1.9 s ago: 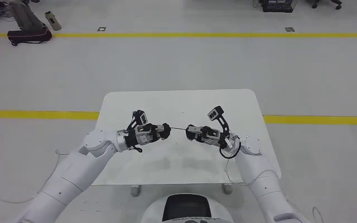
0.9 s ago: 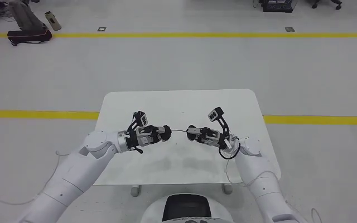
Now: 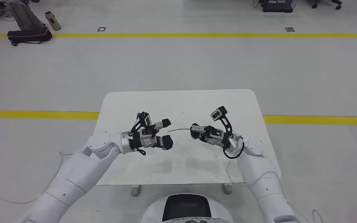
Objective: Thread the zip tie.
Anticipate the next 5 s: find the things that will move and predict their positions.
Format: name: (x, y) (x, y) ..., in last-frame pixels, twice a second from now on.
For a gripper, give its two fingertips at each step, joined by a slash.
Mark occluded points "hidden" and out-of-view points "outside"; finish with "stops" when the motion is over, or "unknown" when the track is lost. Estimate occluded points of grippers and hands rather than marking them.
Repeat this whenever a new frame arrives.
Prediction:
black zip tie: (180, 129) (178, 130) (175, 131) (175, 132) (174, 132) (175, 134) (173, 136) stops
robot's left gripper: (172, 143)/(168, 121) (174, 141)/(171, 121) (176, 138)/(175, 121) (177, 139)/(176, 121) (178, 140)/(177, 122) (178, 140)/(177, 121) (177, 141)/(177, 123) (178, 141)/(179, 127) (180, 140)/(181, 130) (180, 141)/(181, 134) (181, 141)/(182, 137)
robot's right gripper: (190, 128)/(190, 128) (189, 128)/(189, 128) (186, 129)/(185, 130) (185, 130)/(185, 130) (184, 131)/(184, 131) (184, 134)/(184, 134) (183, 136)/(183, 136) (184, 136)/(184, 136) (185, 135)/(184, 136) (184, 137)/(184, 137) (183, 138)/(183, 138)

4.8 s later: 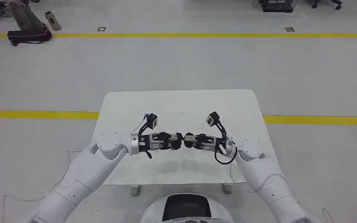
black zip tie: (173, 138) (173, 138) (173, 139) (172, 139) (172, 138) (171, 136) (168, 131) stops
robot's left gripper: (181, 141)/(182, 136) (181, 141)/(182, 138) (181, 140)/(181, 139) (181, 140)/(181, 139) (181, 139)/(181, 138) (181, 136)/(181, 136) (175, 126)/(175, 125) stops
robot's right gripper: (183, 138)/(183, 138) (182, 138)/(182, 139) (182, 138)/(182, 138) (181, 139)/(181, 139) (184, 135)/(184, 137) (196, 124)/(190, 137) (209, 126)/(221, 129) (214, 125)/(232, 125) (215, 133)/(237, 126) (220, 136)/(244, 128) (220, 138)/(245, 130)

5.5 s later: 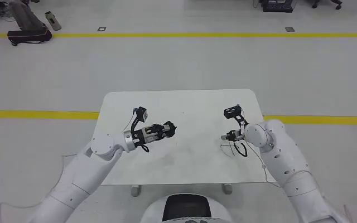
robot's right gripper: (220, 138)/(245, 130) (221, 141)/(245, 131) (220, 146)/(243, 136) (221, 148)/(244, 138) (222, 149)/(246, 139) (224, 149)/(248, 138) (226, 147)/(241, 141) (223, 148)/(237, 143) (221, 148)/(233, 143) stops

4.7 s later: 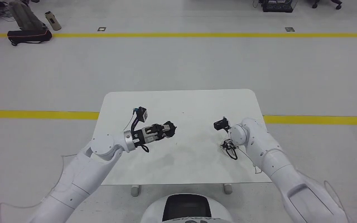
robot's right gripper: (221, 149)/(232, 144) (219, 149)/(230, 144) (220, 150)/(230, 145) (222, 149)/(229, 146) (222, 150)/(227, 148) stops

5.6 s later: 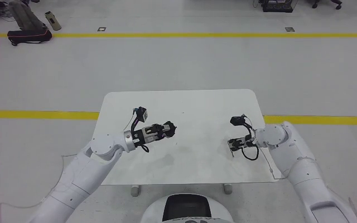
black zip tie: (166, 130) (166, 130) (166, 130) (166, 130) (166, 130) (166, 130) (166, 130) (166, 130) (166, 130) (168, 130) (177, 132)
black zip tie: (230, 148) (233, 148) (232, 145) (229, 137) (225, 129) (219, 122) (207, 119) (208, 117) stops
robot's left gripper: (174, 126)/(174, 126) (174, 126)/(174, 126) (174, 126)/(174, 126) (174, 126)/(174, 126) (174, 126)/(174, 126) (174, 126)/(174, 126) (174, 126)/(174, 126) (174, 126)/(174, 126) (174, 126)/(174, 126) (175, 126)/(175, 126) (185, 130)/(186, 130)
robot's right gripper: (228, 146)/(228, 146) (230, 145)/(230, 145) (230, 141)/(230, 141) (227, 135)/(227, 135) (226, 124)/(226, 124) (217, 115)/(217, 115) (208, 115)/(208, 115) (209, 112)/(209, 112) (214, 110)/(214, 110) (216, 109)/(216, 109) (212, 113)/(212, 113)

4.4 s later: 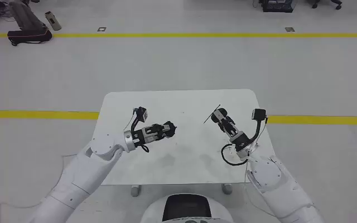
black zip tie: (166, 130) (176, 132) (180, 134) (181, 129) stops
black zip tie: (212, 114) (211, 117) (209, 115) (205, 117) (204, 116) (204, 116) (202, 118) (200, 119) (199, 119) (202, 117) (206, 114)
robot's left gripper: (174, 126)/(174, 126) (183, 129)/(184, 128) (187, 130)/(187, 130) (188, 126)/(188, 126) stops
robot's right gripper: (214, 110)/(214, 110) (213, 113)/(213, 113) (211, 112)/(211, 112) (206, 114)/(206, 114) (205, 114)/(206, 114) (206, 113)/(206, 113) (202, 115)/(202, 115) (201, 116)/(201, 116) (200, 116)/(200, 116) (200, 116)/(200, 116) (208, 112)/(208, 112)

